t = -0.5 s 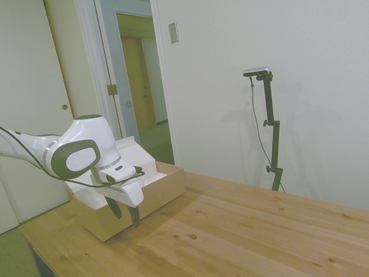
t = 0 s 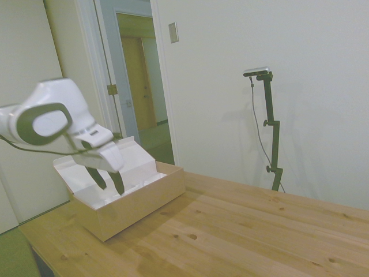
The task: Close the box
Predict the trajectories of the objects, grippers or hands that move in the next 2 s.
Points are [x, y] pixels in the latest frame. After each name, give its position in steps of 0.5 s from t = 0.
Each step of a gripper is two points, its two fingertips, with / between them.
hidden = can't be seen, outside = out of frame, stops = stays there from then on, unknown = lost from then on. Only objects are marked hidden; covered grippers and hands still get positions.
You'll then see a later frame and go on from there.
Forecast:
gripper: [122, 192]/[105, 187] [91, 144]/[73, 146] [86, 134]/[68, 140] [86, 145]/[71, 152] [97, 137]/[84, 144]

